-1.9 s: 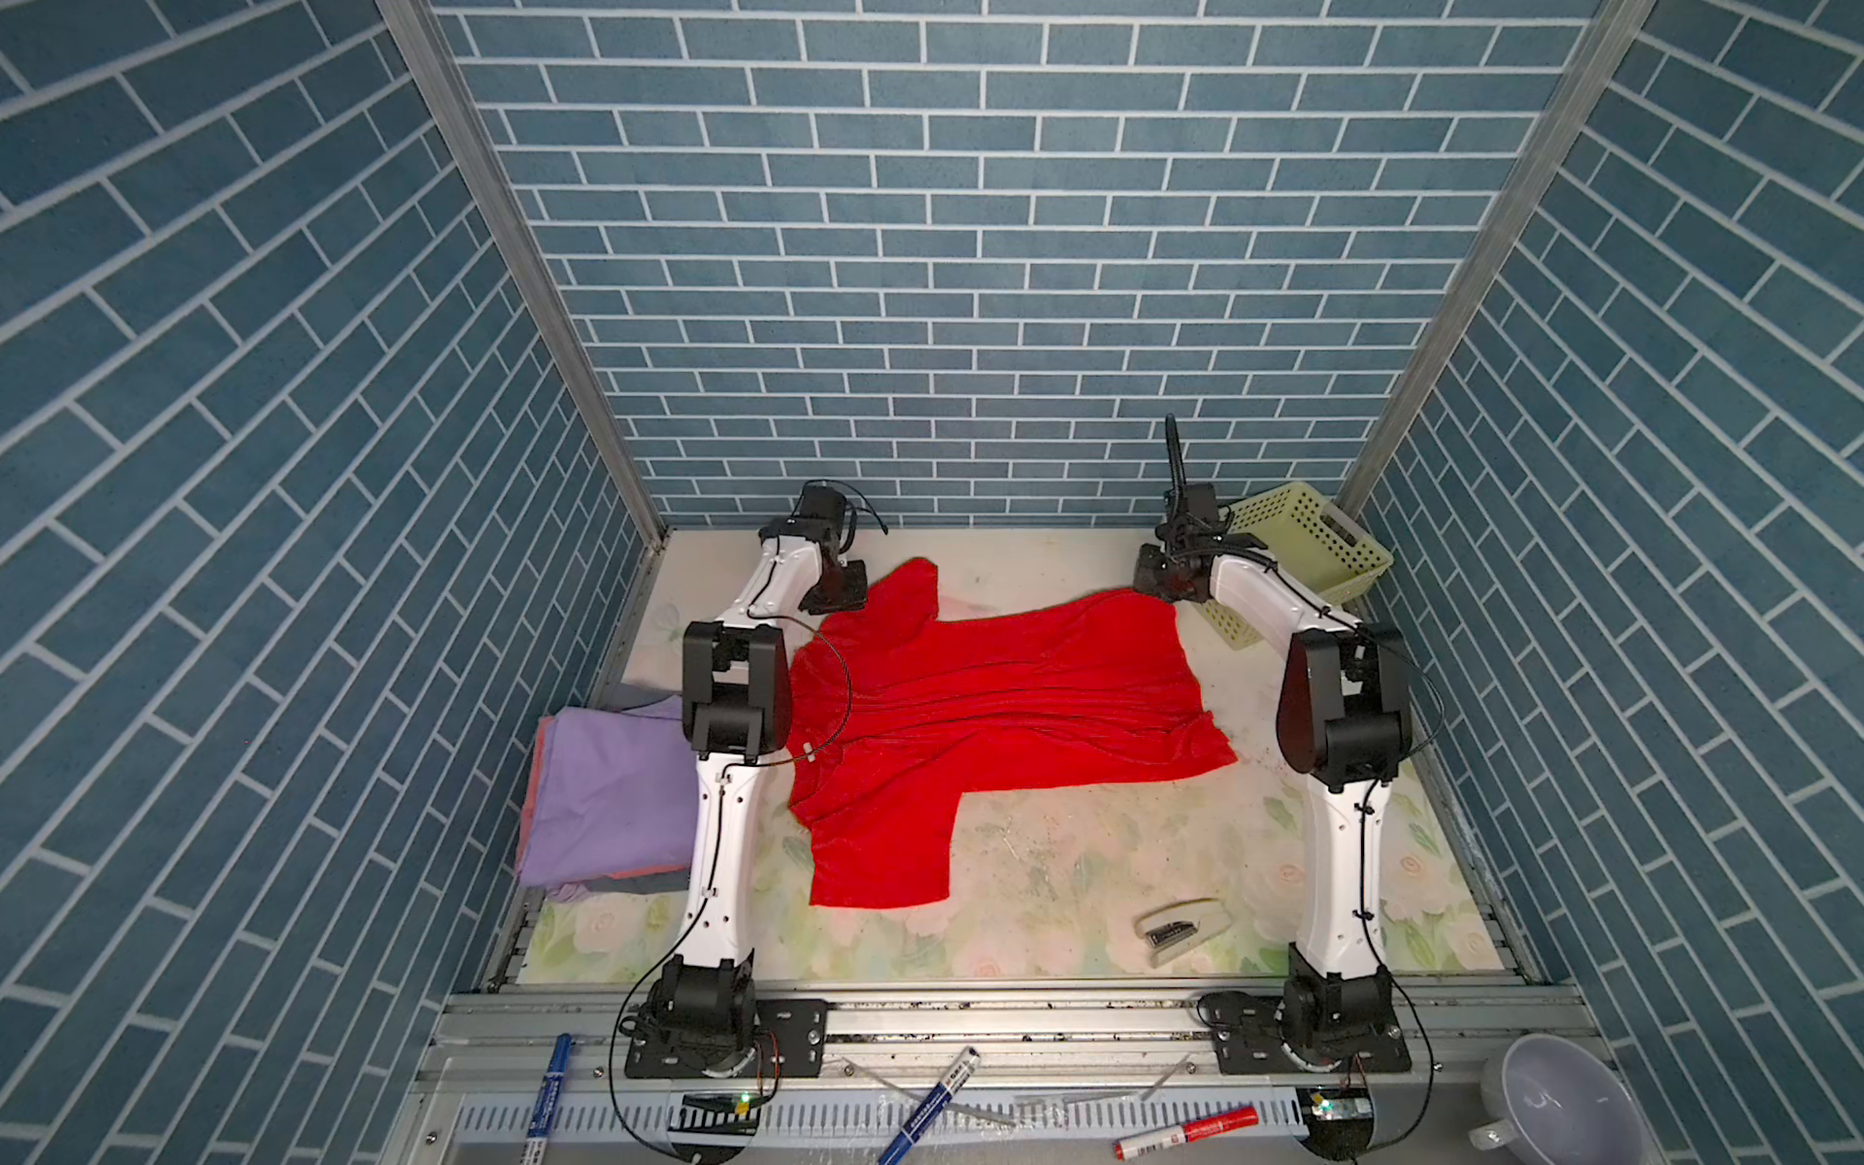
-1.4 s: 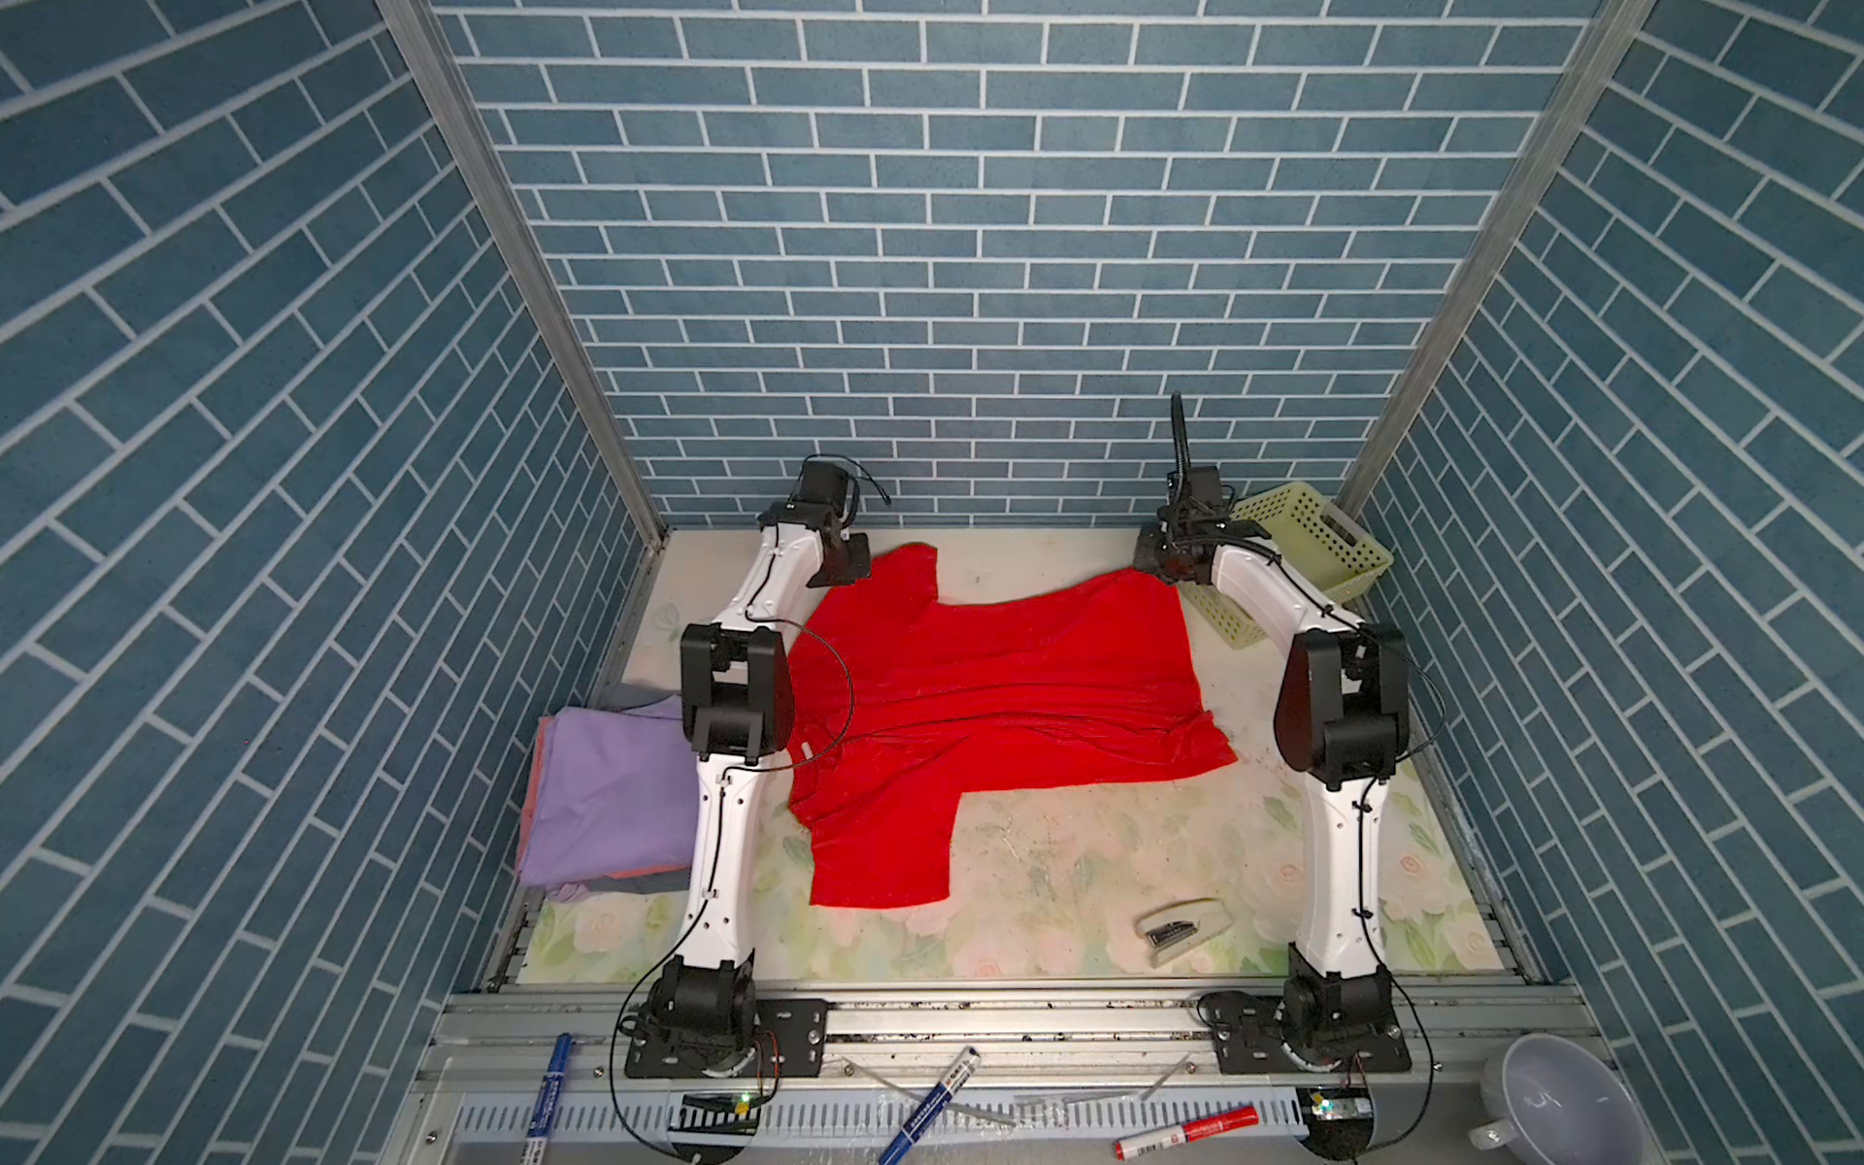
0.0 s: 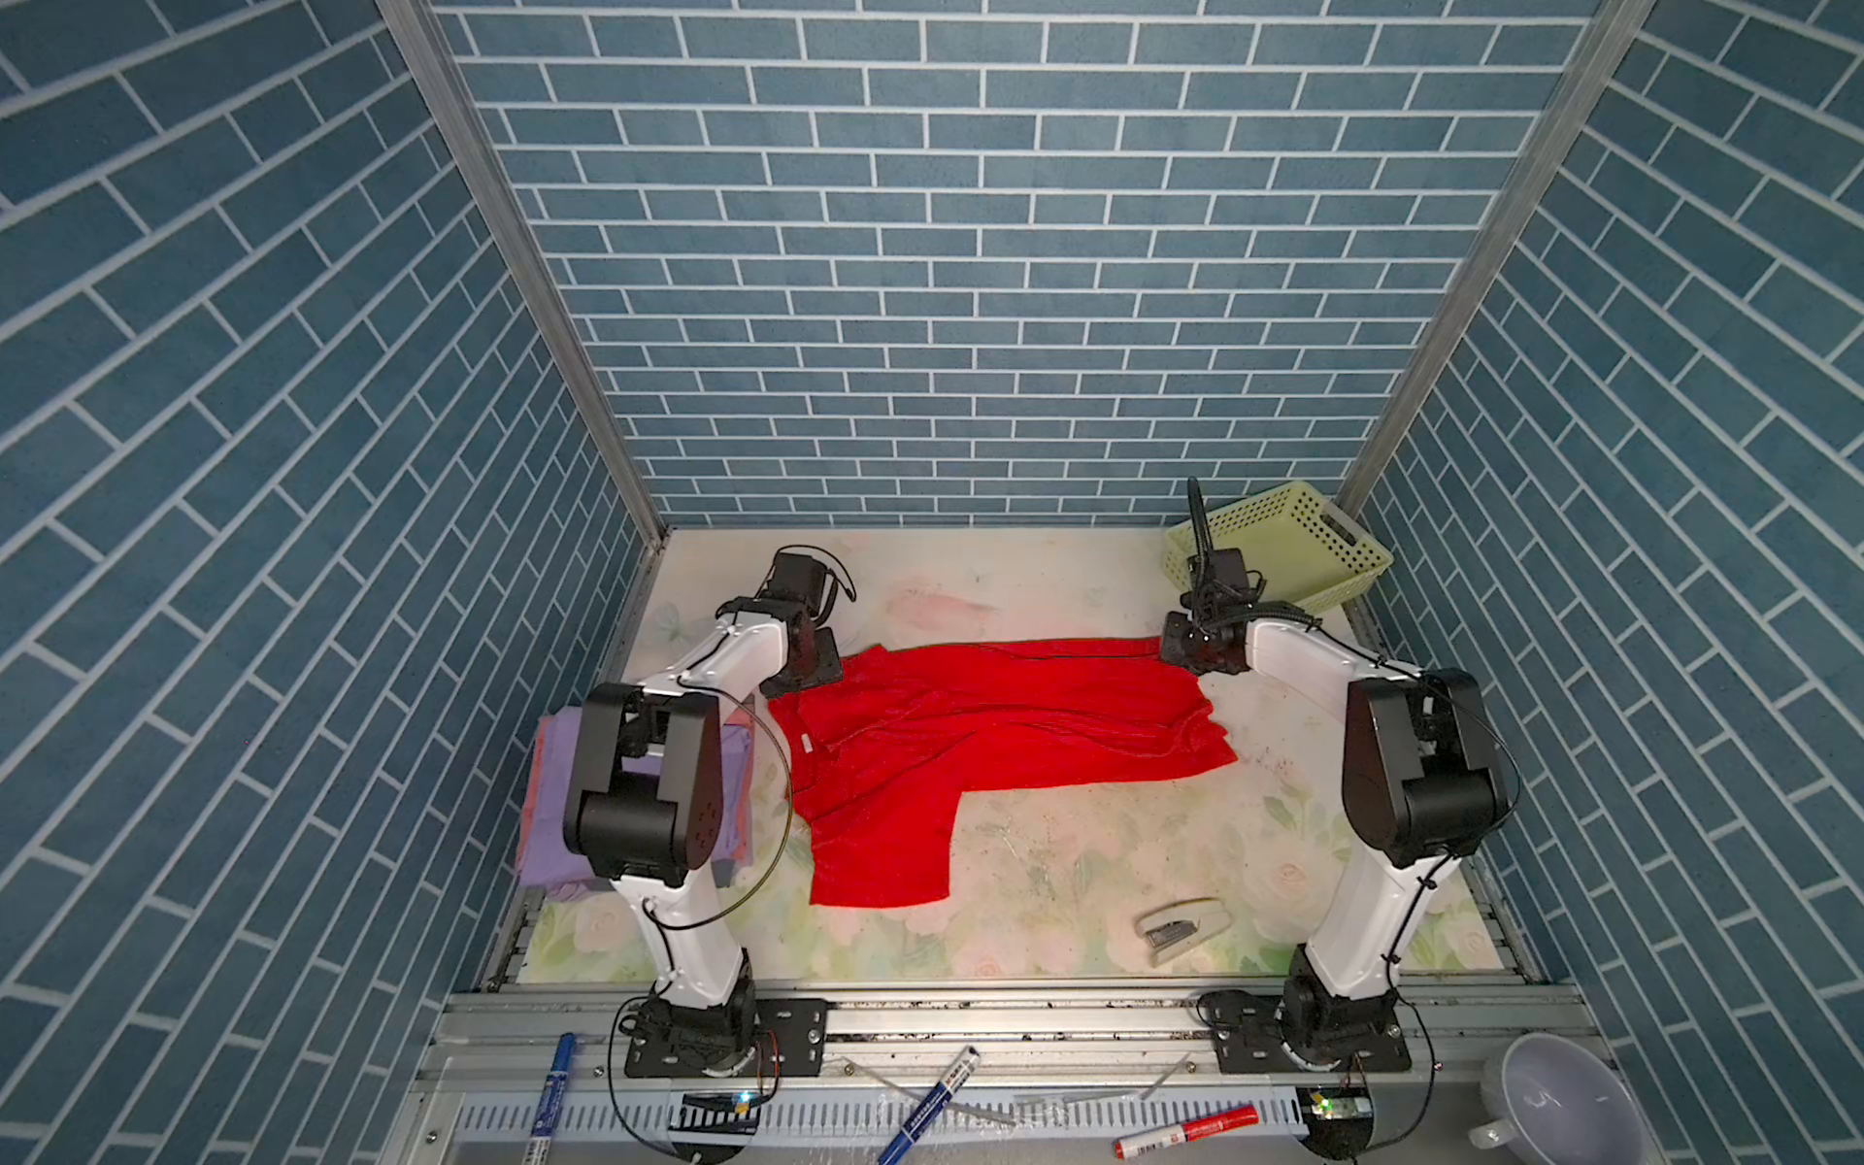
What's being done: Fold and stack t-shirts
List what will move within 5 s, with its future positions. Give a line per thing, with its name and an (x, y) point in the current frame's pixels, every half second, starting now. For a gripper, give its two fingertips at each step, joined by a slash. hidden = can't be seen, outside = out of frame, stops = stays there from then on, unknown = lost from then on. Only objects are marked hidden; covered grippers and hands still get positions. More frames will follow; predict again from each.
red t-shirt: (976, 740) (976, 740) (976, 740) (976, 740) (976, 740) (976, 740) (976, 740) (976, 740) (976, 740) (983, 709) (980, 683)
left gripper: (827, 684)/(839, 676) (815, 705)/(836, 693) (883, 733)/(903, 719) (912, 750)/(933, 738) (909, 759)/(929, 750) (911, 762)/(927, 754) (911, 756)/(920, 750) (892, 733)/(901, 727) (874, 711)/(882, 705) (832, 592)/(841, 583) (838, 498)/(847, 489)
right gripper: (1171, 661)/(1162, 652) (1168, 649)/(1159, 641) (1168, 649)/(1159, 641) (1168, 649)/(1159, 641) (1168, 649)/(1159, 641) (1168, 649)/(1159, 641) (1168, 649)/(1159, 641) (1166, 649)/(1158, 641) (1165, 649)/(1156, 641) (1163, 558)/(1154, 549) (1143, 525)/(1135, 516)

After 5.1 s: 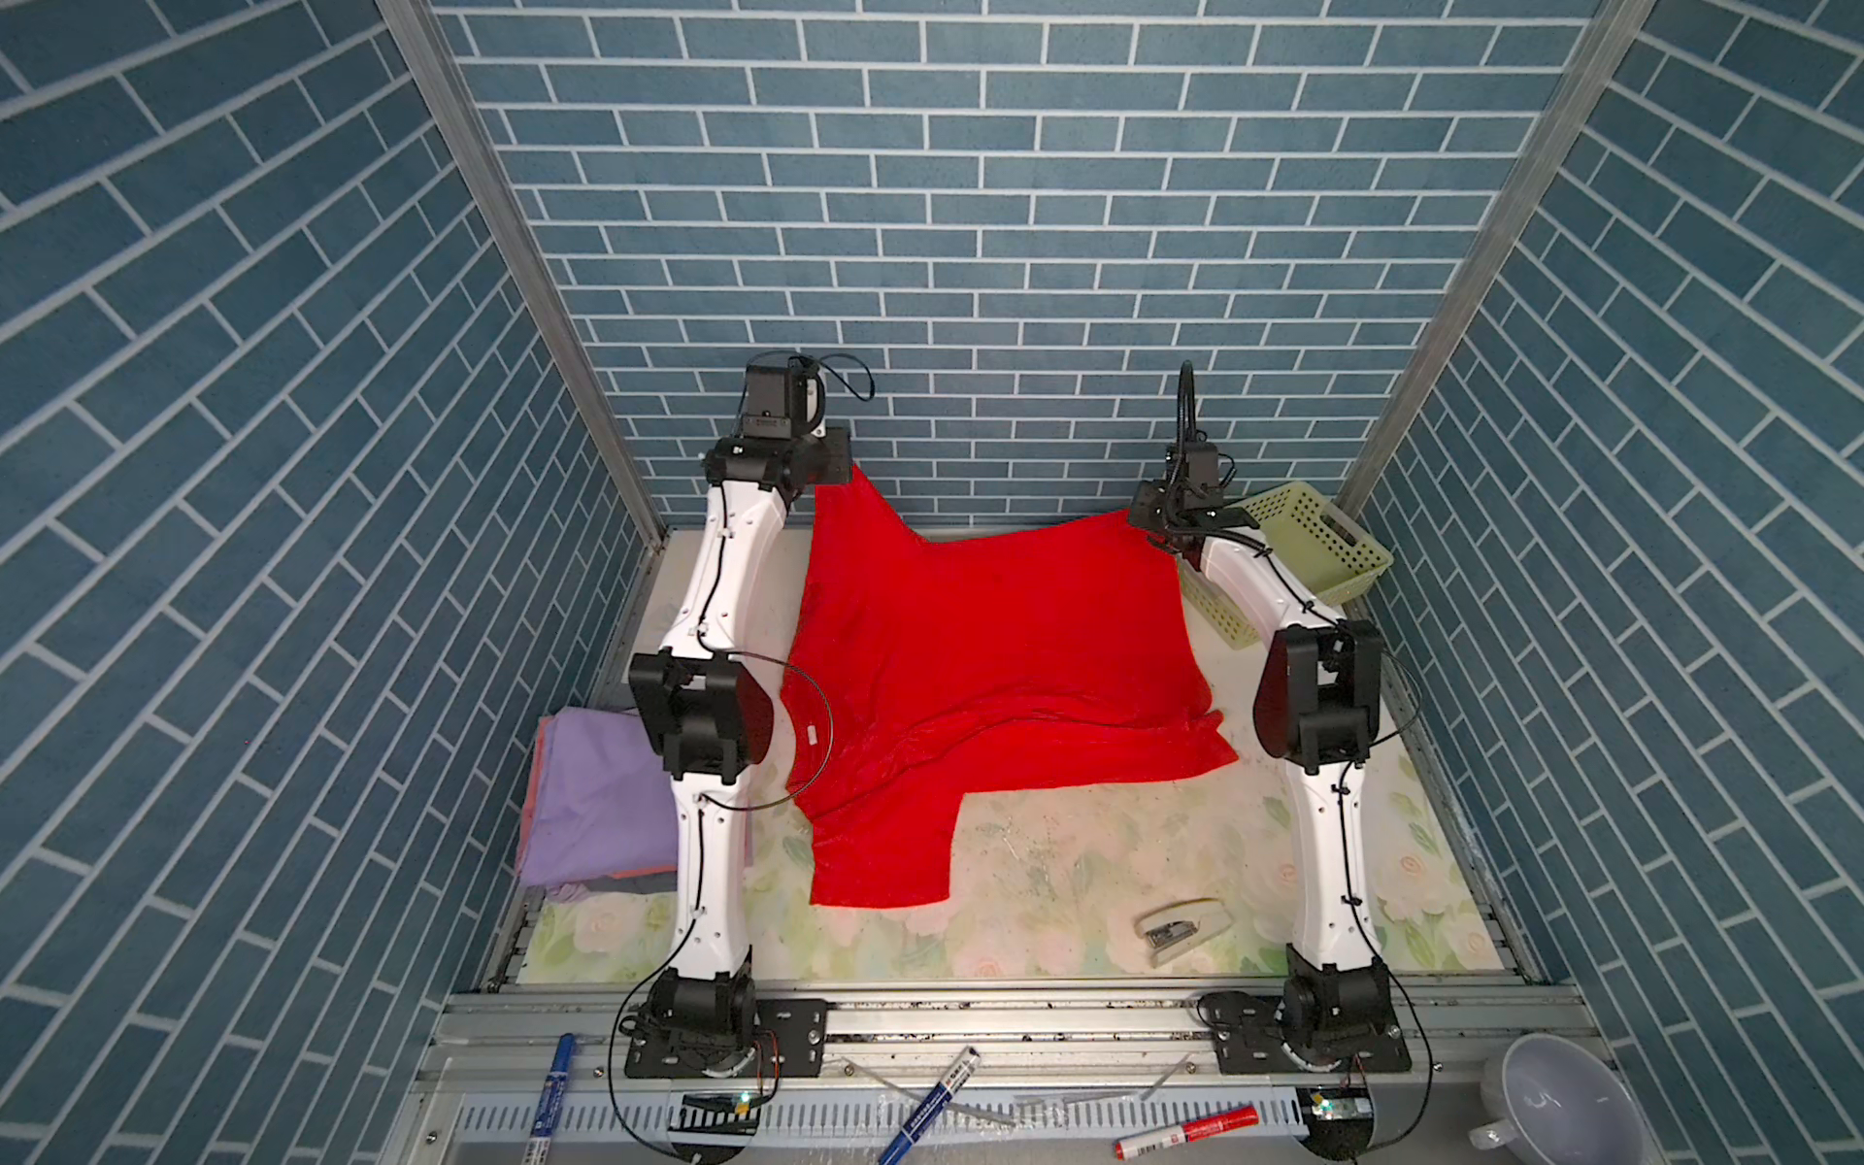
red t-shirt: (979, 679) (982, 684) (979, 723) (979, 728) (979, 728) (979, 728) (978, 727) (974, 720) (967, 699) stops
left gripper: (842, 481)/(850, 472) (833, 527)/(842, 518) (815, 614)/(834, 608) (848, 646)/(871, 641) (869, 677)/(892, 666) (867, 685)/(887, 673) (864, 681)/(879, 671) (858, 659)/(870, 651) (845, 620)/(856, 612) stops
right gripper: (1139, 521)/(1130, 513) (1139, 521)/(1130, 513) (1182, 560)/(1169, 546) (1151, 593)/(1136, 581) (1127, 642)/(1110, 631) (1140, 662)/(1122, 650) (1136, 654)/(1122, 644) (1109, 622)/(1100, 613) (1107, 606)/(1098, 597) (1107, 617)/(1094, 607) (1092, 600)/(1084, 591)

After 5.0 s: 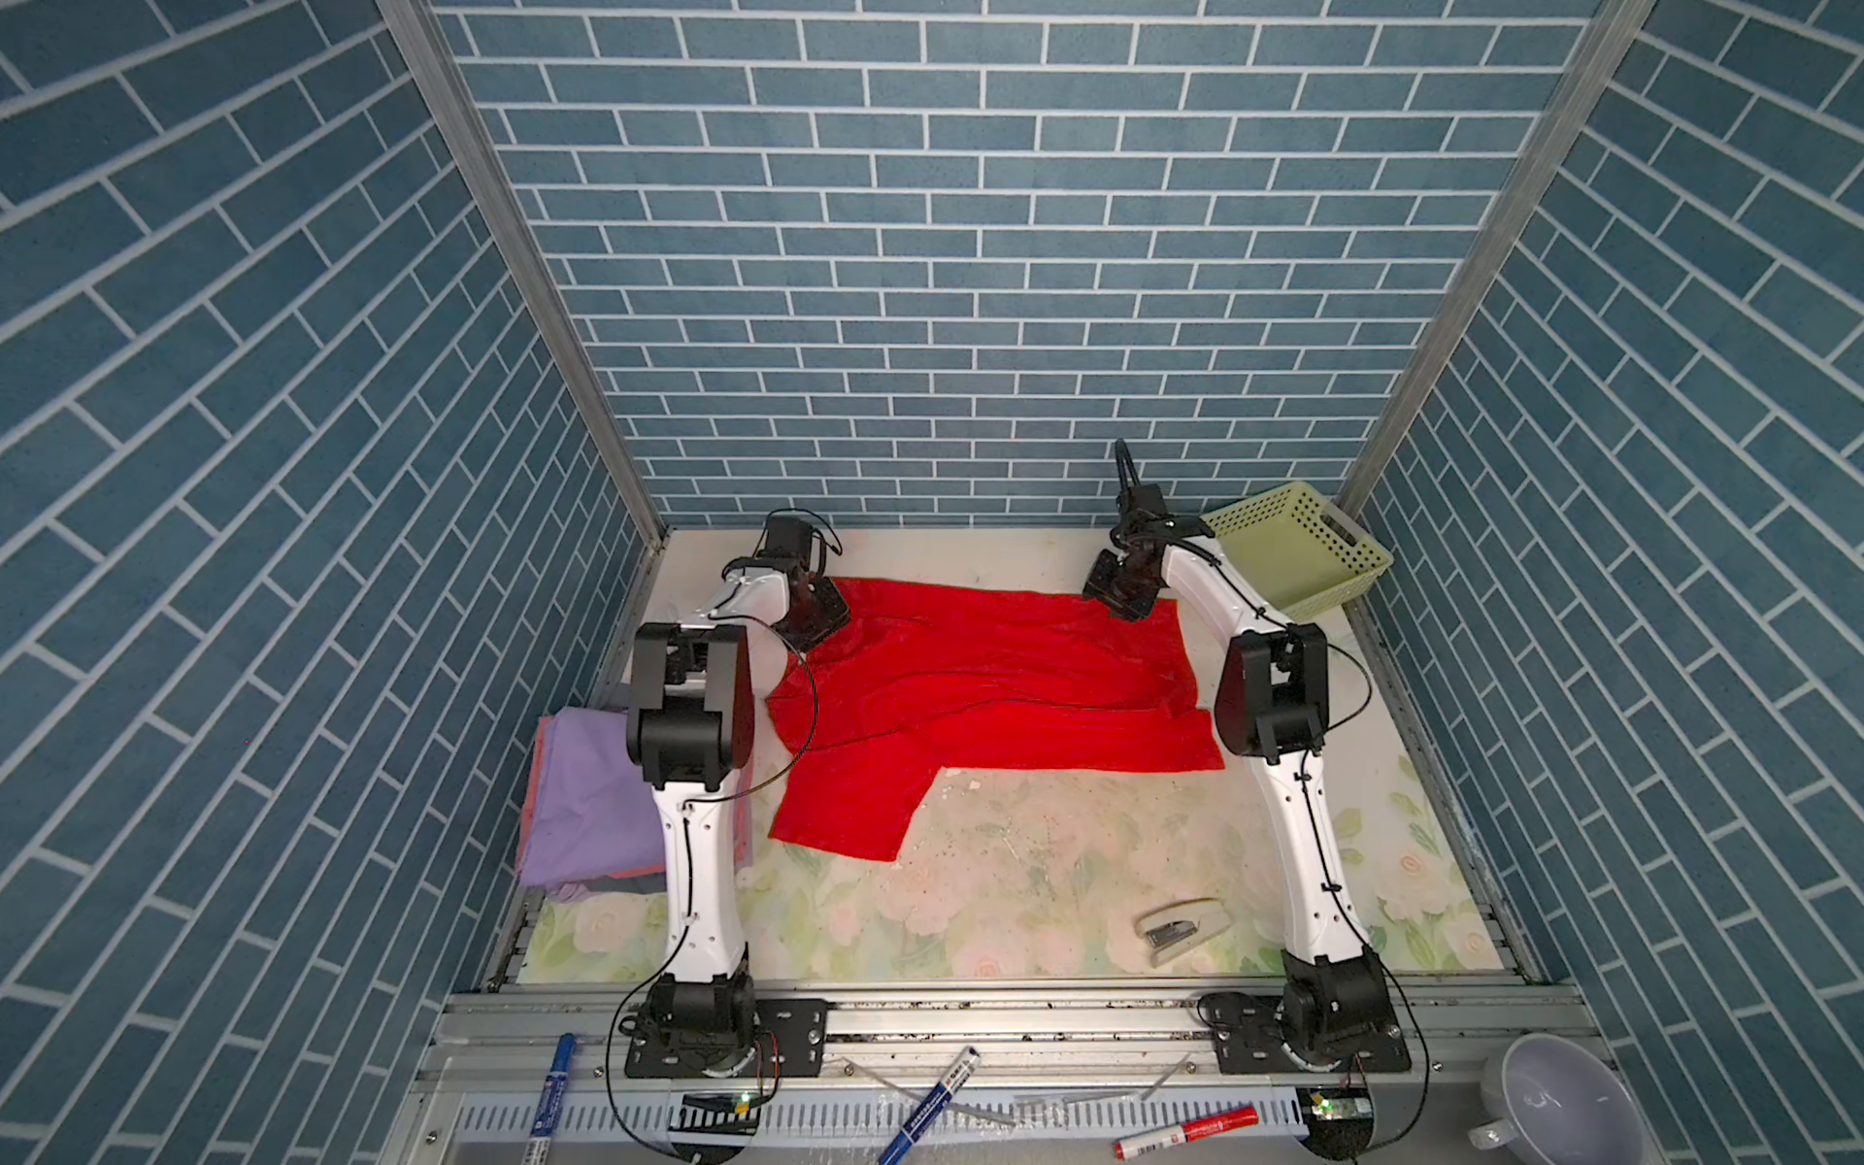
red t-shirt: (964, 696) (970, 690) (970, 690) (970, 690) (970, 690) (970, 689) (973, 686) (978, 682) (974, 661) stops
left gripper: (833, 629)/(848, 617) (830, 623)/(848, 609) (807, 616)/(827, 598) (794, 763)/(814, 743) (795, 817)/(813, 797) (797, 805)/(810, 791) (794, 786)/(802, 778) (789, 735)/(798, 726) (817, 620)/(826, 611) (838, 573)/(847, 564) (830, 566)/(848, 555)
right gripper: (1092, 600)/(1084, 591) (1089, 574)/(1075, 559) (1112, 571)/(1098, 554) (1158, 672)/(1144, 657) (1189, 742)/(1174, 725) (1193, 743)/(1181, 730) (1197, 737)/(1188, 728) (1203, 717)/(1194, 708) (1196, 673)/(1187, 665) (1189, 643)/(1181, 632) (1202, 638)/(1189, 622)

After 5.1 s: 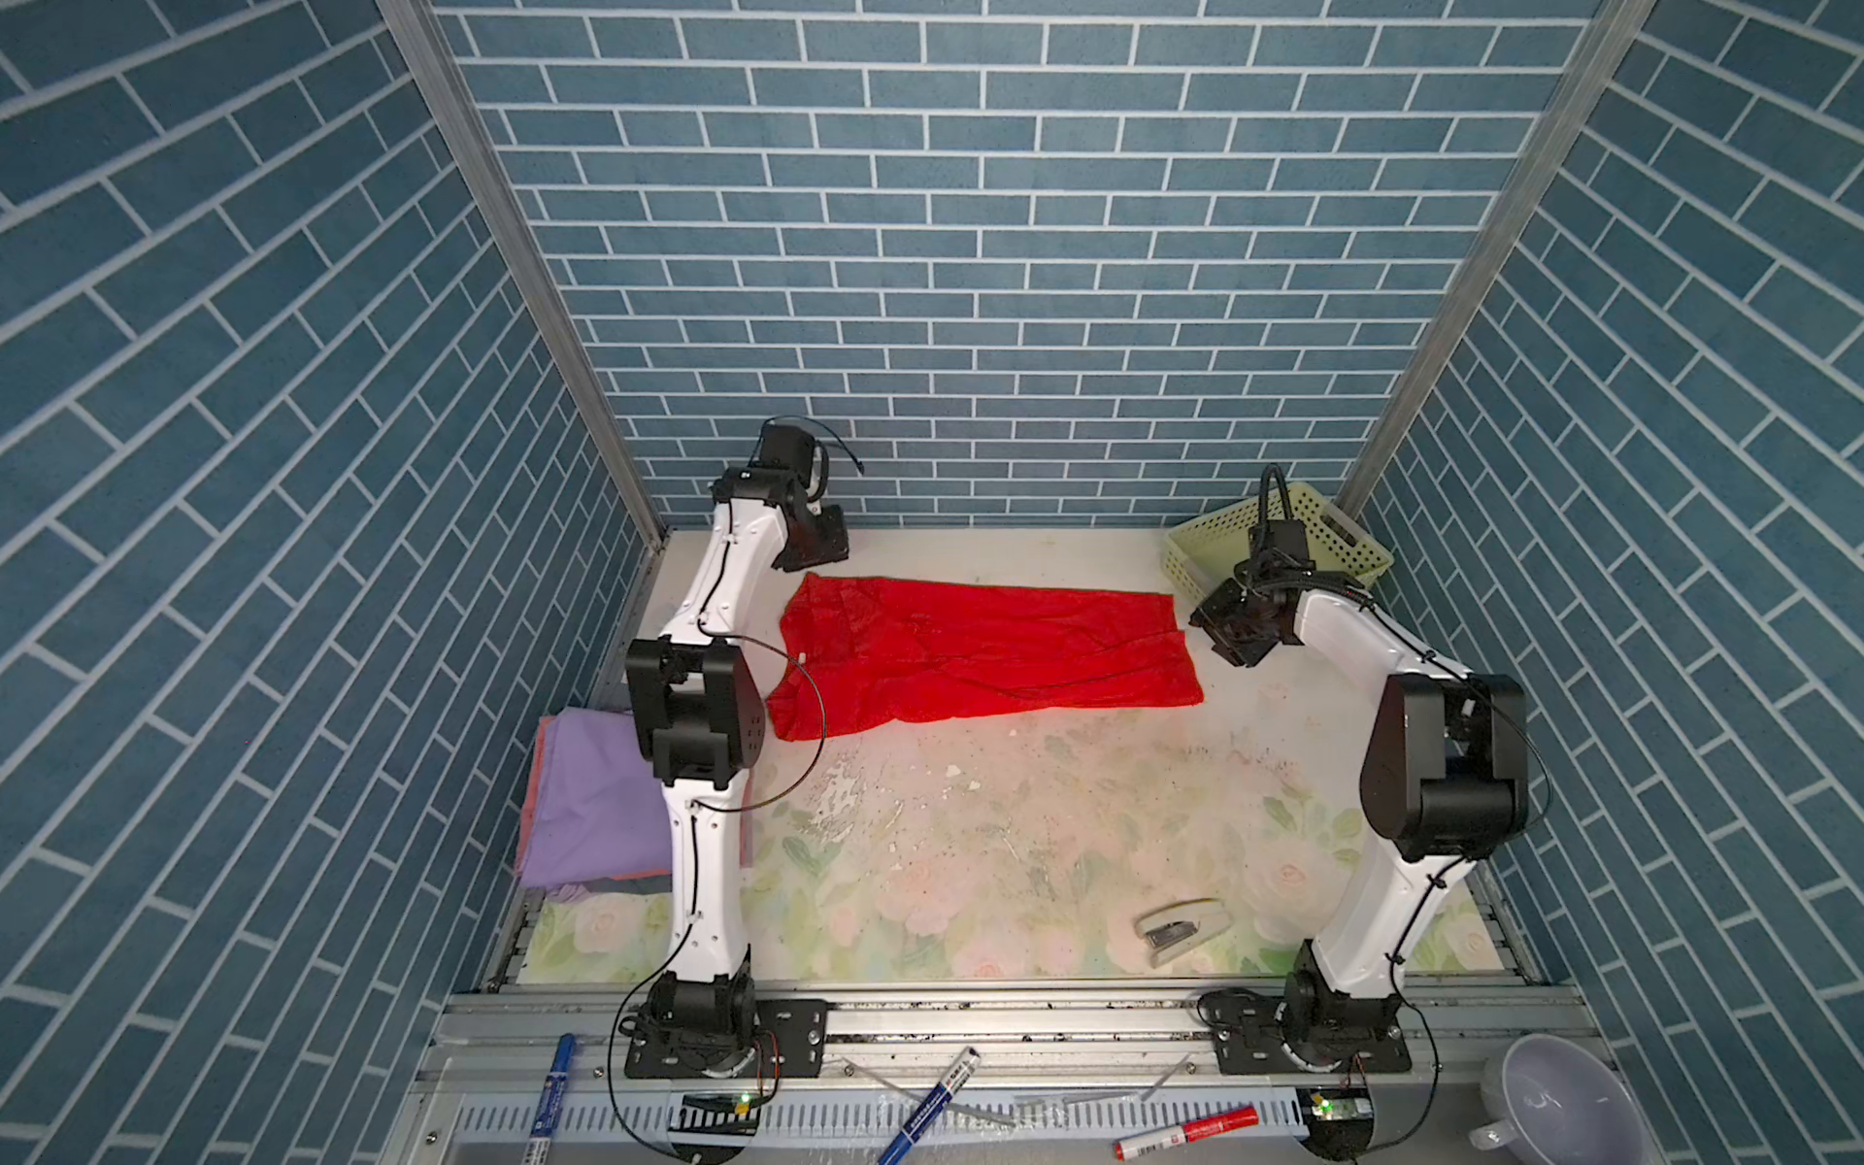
red t-shirt: (970, 649) (972, 649) (973, 649) (976, 649) (987, 679) (984, 693) (990, 693) (1011, 680) (1021, 709) (1022, 729) (1022, 731)
left gripper: (827, 565)/(848, 553) (814, 659)/(832, 642) (803, 723)/(819, 705) (801, 702)/(810, 693) (789, 699)/(798, 690) (818, 658)/(836, 641) (911, 681)/(926, 667) (925, 633)/(934, 623) (999, 598)/(1008, 590) (1013, 599)/(1027, 588) (992, 620)/(1008, 608)
right gripper: (1206, 638)/(1191, 620) (1192, 665)/(1178, 647) (1182, 683)/(1169, 667) (1180, 676)/(1171, 667) (1203, 713)/(1194, 705) (1209, 682)/(1194, 664) (1142, 655)/(1127, 638) (1119, 686)/(1107, 676) (1012, 768)/(1003, 760) (1019, 791)/(1005, 782) (1030, 770)/(1016, 762)

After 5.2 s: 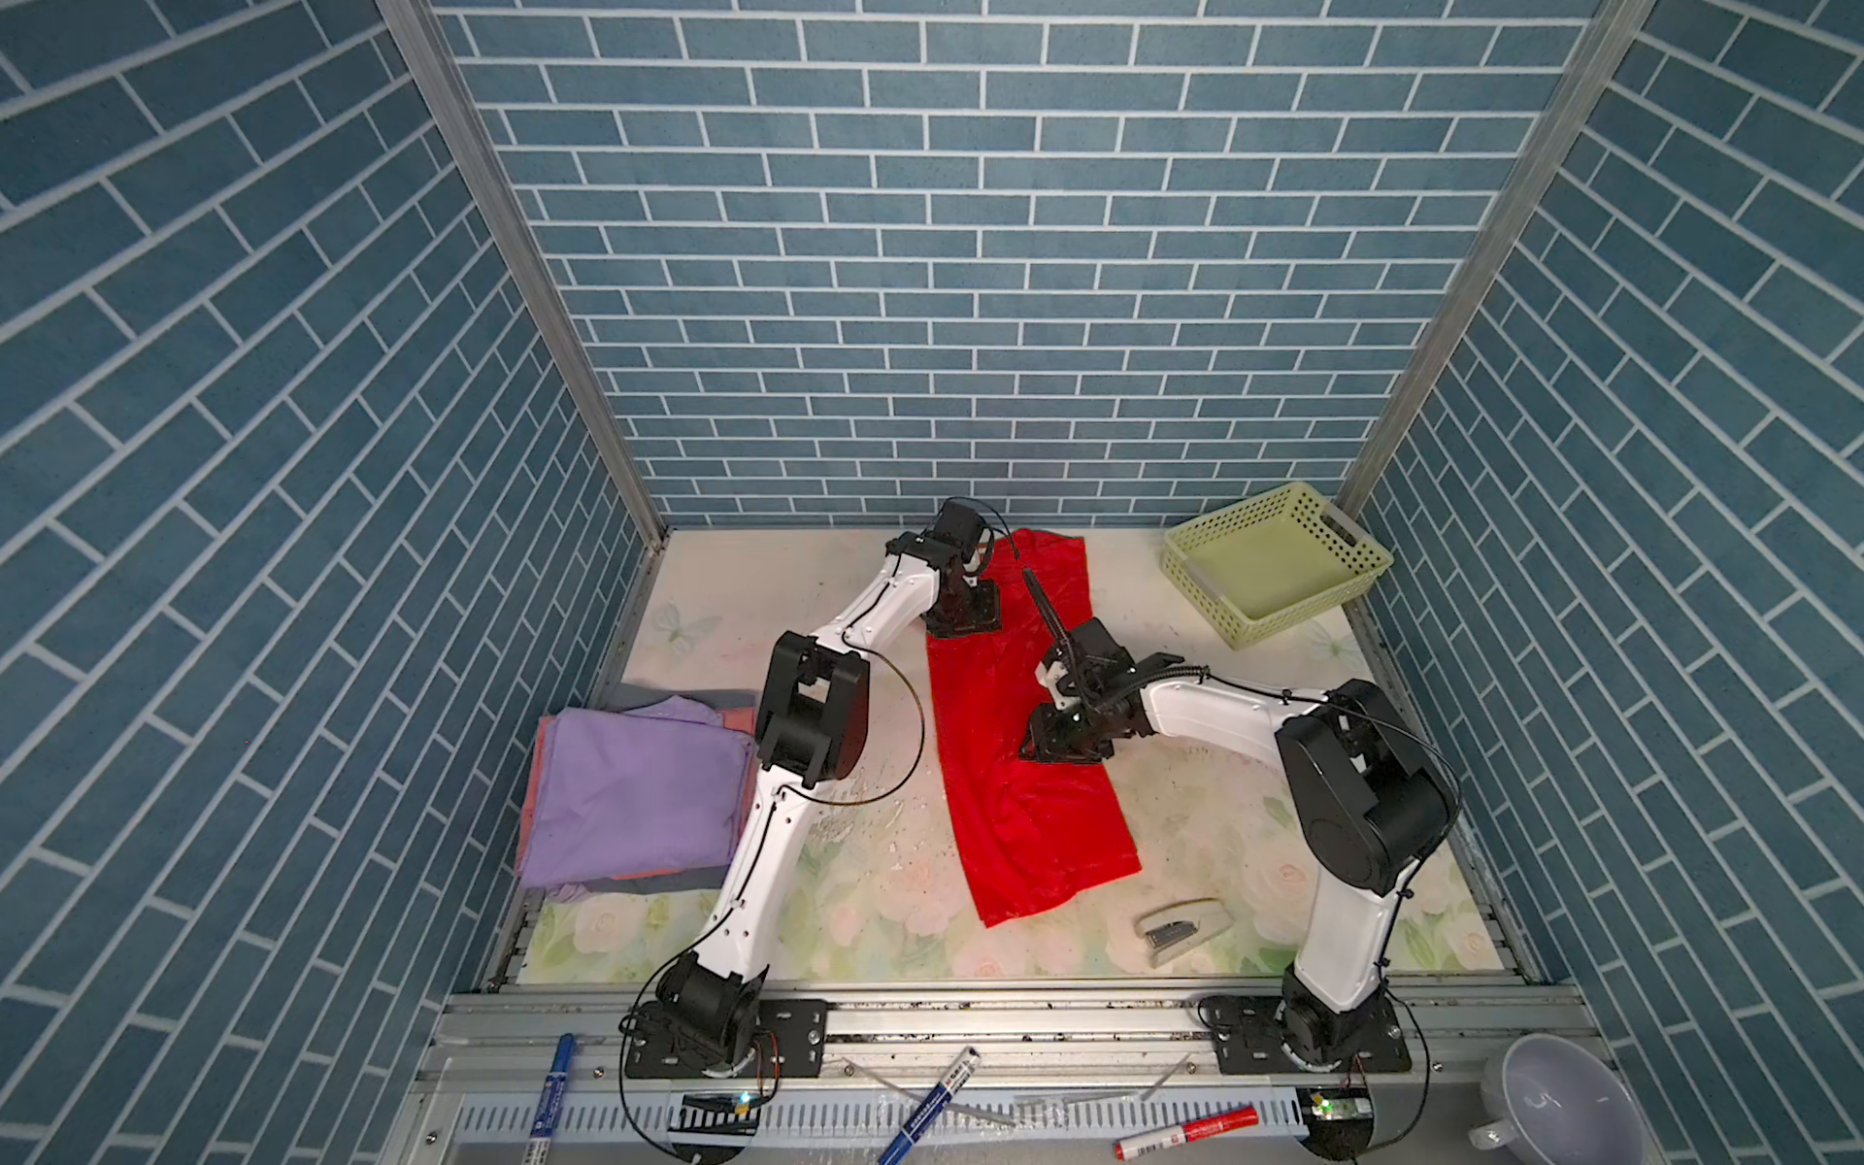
red t-shirt: (1022, 731) (1018, 727) (1013, 721) (1013, 719) (1013, 719) (1013, 719) (1012, 700) (1009, 665) stops
left gripper: (982, 629)/(999, 617) (983, 621)/(1000, 610) (969, 646)/(988, 633) (936, 770)/(955, 754) (932, 879)/(948, 864) (948, 889)/(961, 878) (952, 846)/(961, 838) (957, 742)/(966, 733) (954, 668)/(965, 658) (926, 698)/(941, 685) (906, 742)/(922, 727)
right gripper: (1034, 760)/(1019, 751) (1021, 784)/(1008, 774) (1045, 809)/(1029, 796) (1084, 855)/(1067, 842) (1084, 892)/(1068, 880) (1079, 888)/(1067, 877) (1089, 841)/(1080, 832) (1072, 740)/(1063, 731) (1071, 672)/(1060, 661) (1087, 699)/(1072, 688) (1098, 739)/(1082, 728)

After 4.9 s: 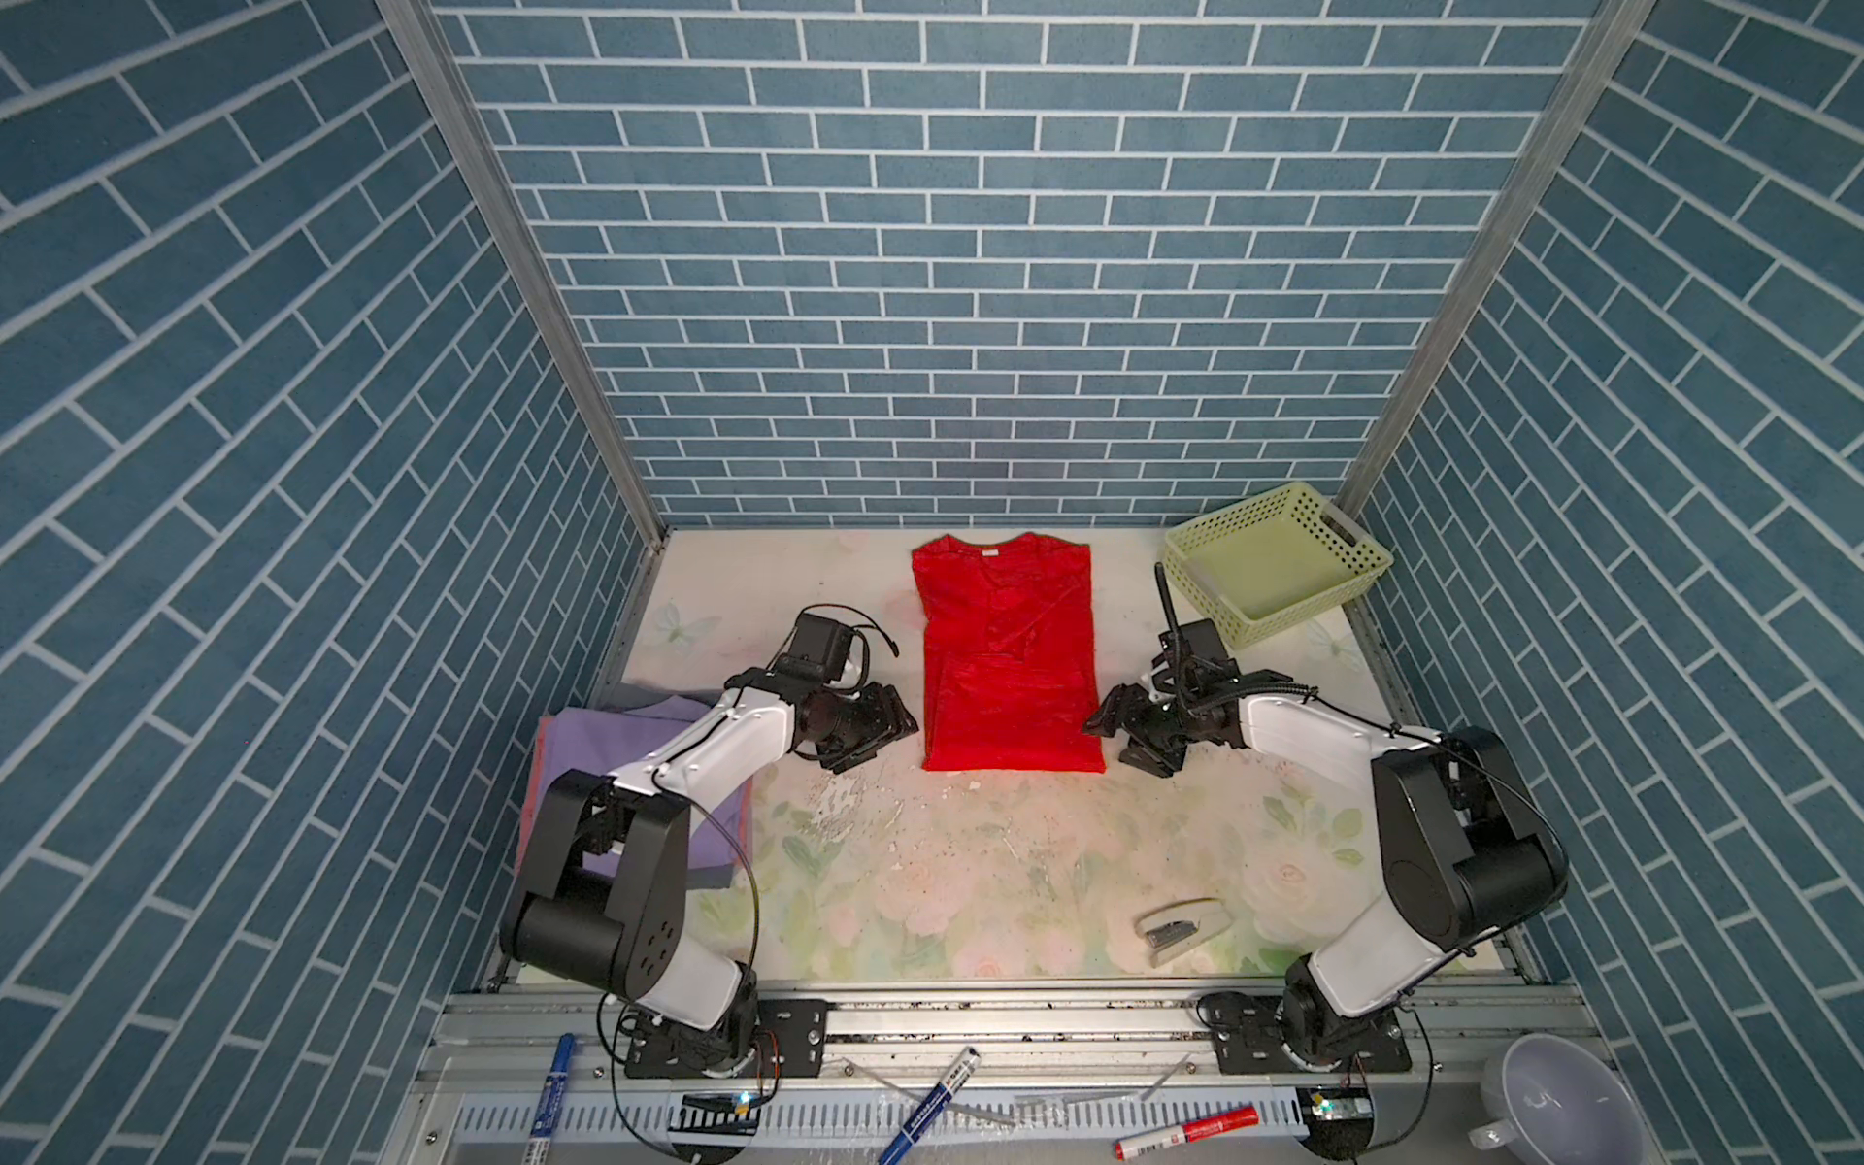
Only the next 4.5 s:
red t-shirt: (1008, 652) (1008, 652) (1005, 671) (1001, 701) (1004, 684) (1002, 675) (1002, 669) (1008, 667) (1012, 667) (1036, 676)
left gripper: (900, 737)/(917, 722) (921, 754)/(933, 742) (932, 787)/(941, 777) (934, 795)/(943, 787) (945, 693)/(953, 684) (930, 639)/(941, 628) (916, 624)/(932, 608) (925, 670)/(942, 653) (940, 693)/(953, 680) (982, 718)/(990, 707)
right gripper: (1101, 737)/(1084, 725) (1089, 746)/(1076, 736) (1082, 766)/(1074, 757) (1084, 771)/(1076, 762) (1075, 687)/(1066, 679) (1065, 628)/(1055, 617) (1063, 608)/(1050, 594) (1034, 632)/(1017, 618) (1036, 632)/(1024, 620) (1086, 666)/(1071, 652)

